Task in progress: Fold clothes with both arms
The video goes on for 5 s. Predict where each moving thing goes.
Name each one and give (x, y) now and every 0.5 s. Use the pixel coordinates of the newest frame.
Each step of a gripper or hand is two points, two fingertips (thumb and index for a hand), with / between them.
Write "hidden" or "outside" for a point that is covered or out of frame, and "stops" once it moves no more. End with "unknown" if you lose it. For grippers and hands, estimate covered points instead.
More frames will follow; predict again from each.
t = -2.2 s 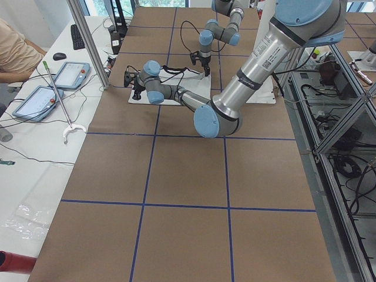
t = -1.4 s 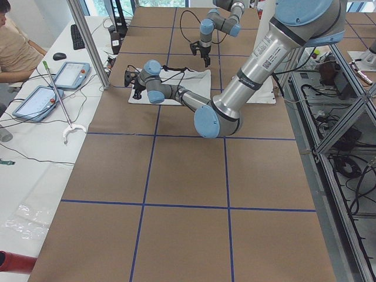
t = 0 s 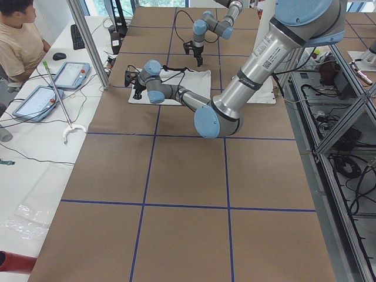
hand on the left: outside outside outside outside outside (43, 49)/(46, 51) (36, 34)/(39, 33) (27, 16)/(30, 10) (26, 13)/(29, 8) (26, 15)/(30, 11) (27, 17)/(30, 14)
robot's right gripper: (199, 68)/(196, 59) (193, 65)/(190, 56) (181, 73)/(179, 63) (174, 76)/(172, 66) (175, 67)/(173, 57) (185, 68)/(184, 59) (198, 76)/(203, 70) (202, 78)/(209, 73) stops

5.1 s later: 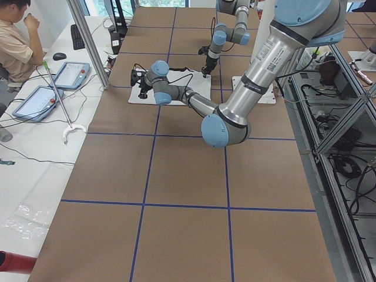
white shirt with black trim: (172, 87) (172, 86) (173, 86) (174, 86) (175, 85) (175, 85) (175, 85) (175, 85) (178, 85) (183, 84) (183, 84)
hand on the left: (27, 17)/(31, 14) (33, 25)/(37, 24) (38, 32)/(43, 34) (39, 35)/(43, 37) (37, 35)/(42, 38) (37, 34)/(42, 37) (39, 36)/(43, 39) (45, 46)/(50, 48) stops
robot's left gripper: (139, 97)/(140, 88) (140, 97)/(141, 88) (149, 96)/(148, 87) (187, 94)/(184, 86) (212, 97)/(207, 90) (218, 102)/(213, 96) (217, 103)/(213, 97) (215, 100)/(214, 99) (216, 98)/(216, 98) (221, 93)/(221, 93) (224, 83)/(224, 83)
robot's right gripper: (205, 79)/(209, 76) (206, 78)/(207, 78) (206, 73)/(207, 73) (208, 71)/(208, 71) (209, 71)/(209, 71) (209, 71)/(209, 71) (209, 71)/(209, 71) (209, 71)/(209, 71) (210, 71)/(210, 71) (218, 70)/(219, 70) (219, 64)/(220, 63)

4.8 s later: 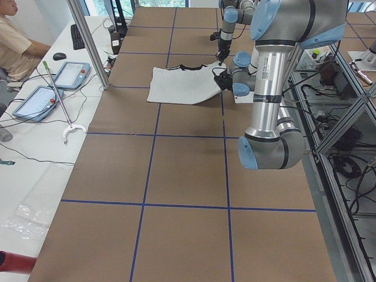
white shirt with black trim: (185, 84) (181, 84) (177, 83) (173, 83) (170, 83) stops
robot's left gripper: (223, 88)/(223, 88) (221, 79)/(221, 78) (196, 78)/(196, 78) (174, 82)/(174, 82) (164, 86)/(163, 86) (155, 90)/(155, 89) (137, 94)/(136, 88) (127, 107)/(128, 101) (116, 128)/(120, 122) (106, 155)/(112, 148) (112, 171)/(121, 159)
robot's right gripper: (220, 67)/(221, 67) (214, 60)/(215, 59) (195, 57)/(196, 57) (179, 58)/(179, 58) (168, 64)/(168, 64) (161, 66)/(163, 65) (147, 55)/(154, 51) (147, 39)/(151, 33) (154, 22)/(155, 16) (162, 18)/(162, 13) (167, 17)/(167, 13)

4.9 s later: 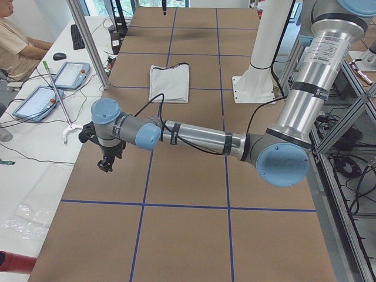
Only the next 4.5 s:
hand on the left: (46, 51)/(49, 52) (46, 51)/(49, 52) (46, 51)/(49, 52) (46, 51)/(49, 52) (46, 49)/(50, 51) (47, 45)/(51, 47) (46, 47)/(50, 49) (44, 54)/(47, 56) (43, 58)/(46, 62) (43, 59)/(48, 66)
robot's left gripper: (111, 169)/(118, 159) (116, 178)/(128, 161) (116, 176)/(128, 159) (125, 174)/(136, 157) (131, 180)/(142, 162) (132, 182)/(142, 164) (133, 184)/(143, 166) (133, 184)/(143, 166) stops
robot's right gripper: (166, 17)/(166, 13) (169, 17)/(169, 12) (173, 15)/(173, 10) (178, 13)/(177, 9) (177, 13)/(176, 9) (177, 13)/(176, 8) (178, 15)/(177, 10) stops

